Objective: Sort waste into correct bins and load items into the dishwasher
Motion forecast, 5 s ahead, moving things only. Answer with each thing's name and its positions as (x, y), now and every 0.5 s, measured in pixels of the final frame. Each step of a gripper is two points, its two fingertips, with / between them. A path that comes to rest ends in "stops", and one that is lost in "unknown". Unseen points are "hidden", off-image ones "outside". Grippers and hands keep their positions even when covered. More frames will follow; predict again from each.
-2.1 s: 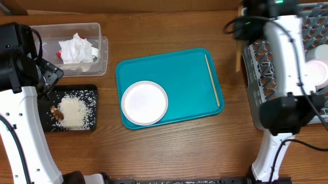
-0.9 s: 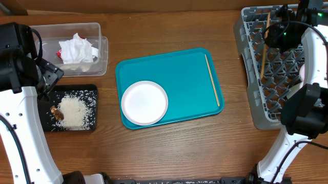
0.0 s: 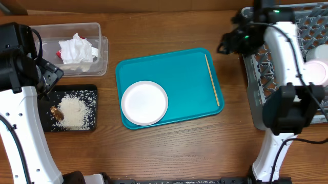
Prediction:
wooden chopstick: (212, 80) (212, 80) (212, 80) (212, 80) (210, 81) (218, 64) (245, 36) (267, 32) (266, 40) hidden hidden
robot's right gripper: (215, 52)/(231, 52) (196, 71)/(214, 69) (195, 76)/(213, 73) (197, 79)/(212, 77) (202, 80)/(208, 80) (209, 67)/(209, 67) (256, 33)/(256, 33) (272, 30)/(272, 30) (263, 42)/(265, 42) (252, 42)/(266, 44) (209, 52)/(224, 54)

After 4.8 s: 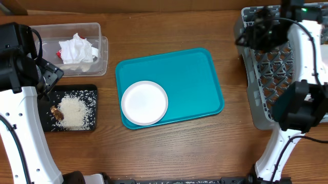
pale pink plate: (145, 103) (145, 103) (145, 103) (145, 103) (145, 103) (146, 101) (162, 86) (220, 49) (278, 12) (269, 20) (268, 20)
robot's right gripper: (233, 44)/(246, 47) (174, 75)/(192, 73) (157, 103)/(174, 100) (162, 100)/(171, 99) (163, 99)/(170, 99) (166, 101)/(169, 100) (182, 82)/(182, 82) (264, 29)/(264, 29) (310, 17)/(310, 17) (298, 25)/(298, 25) (296, 26)/(296, 26)

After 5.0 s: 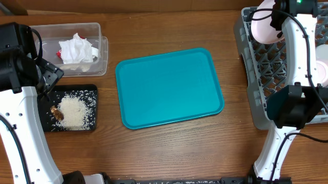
pale pink plate: (268, 20) (264, 24) (262, 26) stops
robot's right gripper: (296, 26)/(296, 26) (292, 30)/(292, 30) (271, 30)/(278, 31) (257, 26)/(286, 36) (254, 40)/(287, 53) (236, 99)/(269, 105) (229, 106)/(260, 112) (227, 105)/(258, 111) (225, 105)/(252, 102) (232, 111)/(257, 109) (228, 108)/(252, 101)

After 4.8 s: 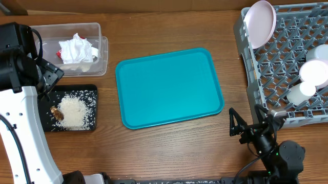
robot's left gripper: (29, 107)/(51, 79) (29, 107)/(51, 79) (29, 107)/(51, 79) (29, 107)/(51, 79) (29, 107)/(51, 79) (29, 107)/(51, 79) (53, 116)/(79, 96) (77, 129)/(101, 114) (98, 123)/(121, 120) (100, 108)/(124, 111) (95, 109)/(119, 107)
robot's right gripper: (230, 109)/(254, 104) (228, 108)/(252, 99) (233, 105)/(259, 101) (236, 104)/(263, 101) stops

